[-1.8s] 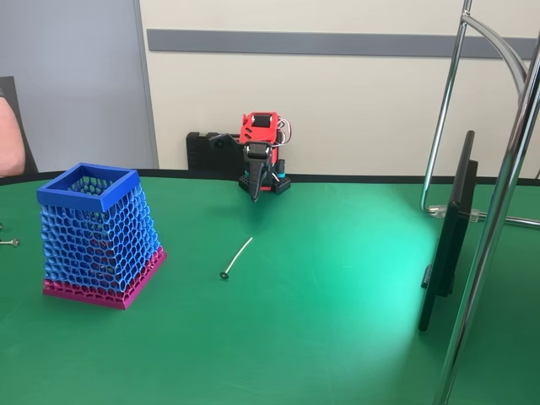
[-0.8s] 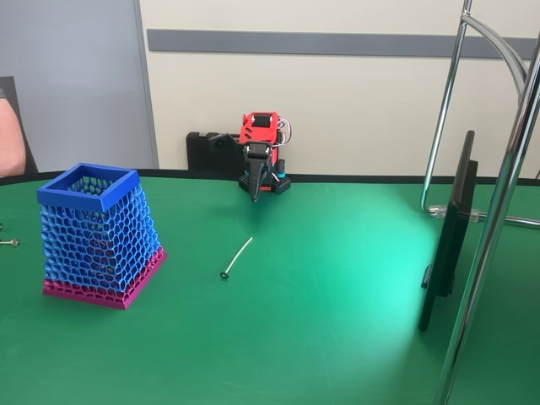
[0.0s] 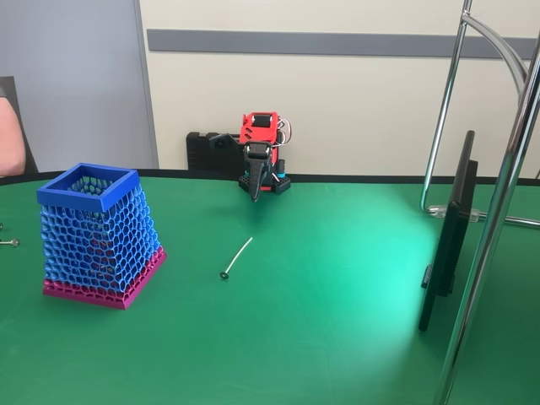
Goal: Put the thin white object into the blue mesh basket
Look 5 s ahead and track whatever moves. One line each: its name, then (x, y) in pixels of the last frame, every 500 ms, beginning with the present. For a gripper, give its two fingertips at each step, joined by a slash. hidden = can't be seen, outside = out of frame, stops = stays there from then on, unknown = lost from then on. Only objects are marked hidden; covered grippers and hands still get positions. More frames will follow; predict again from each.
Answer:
gripper: (254, 202)/(254, 202) (254, 202)/(254, 202) (250, 205)/(250, 205) (240, 205)/(240, 205) (231, 212)/(231, 212) (224, 235)/(224, 235) (229, 251)/(229, 251) (226, 258)/(218, 257) (229, 268)/(220, 267) (231, 271)/(223, 271) (231, 275)/(224, 275)

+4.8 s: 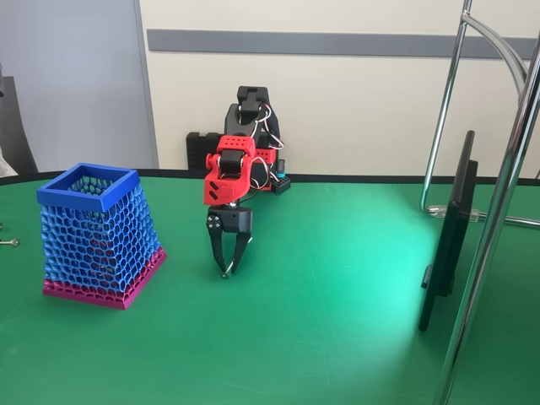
thin white stem with round cap: (236, 258) (237, 258) (210, 216) (183, 174) (156, 132) (135, 139) (114, 147) (95, 154) (86, 158) hidden hidden
gripper: (231, 274)/(224, 273) (229, 277)/(222, 276) (228, 277)/(227, 277) (219, 248)/(218, 248) (162, 127)/(161, 126) (106, 98)/(106, 97) (100, 127)/(100, 126) (84, 142)/(83, 141) (75, 155)/(75, 155) (76, 147)/(61, 130) (118, 122)/(102, 99)

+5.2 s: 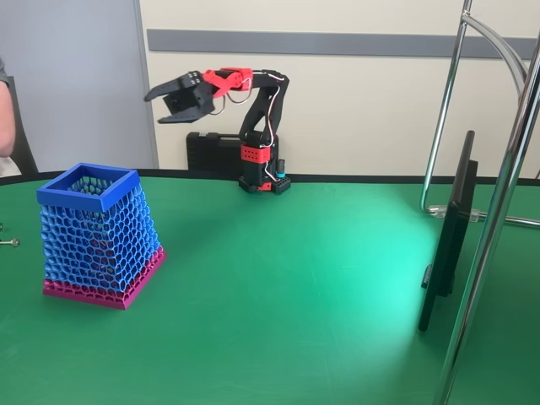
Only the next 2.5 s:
gripper: (149, 119)/(135, 96) (218, 146)/(210, 128) (243, 192)/(240, 181) (248, 201)/(247, 196) (249, 201)/(249, 201) (249, 201)/(249, 201)

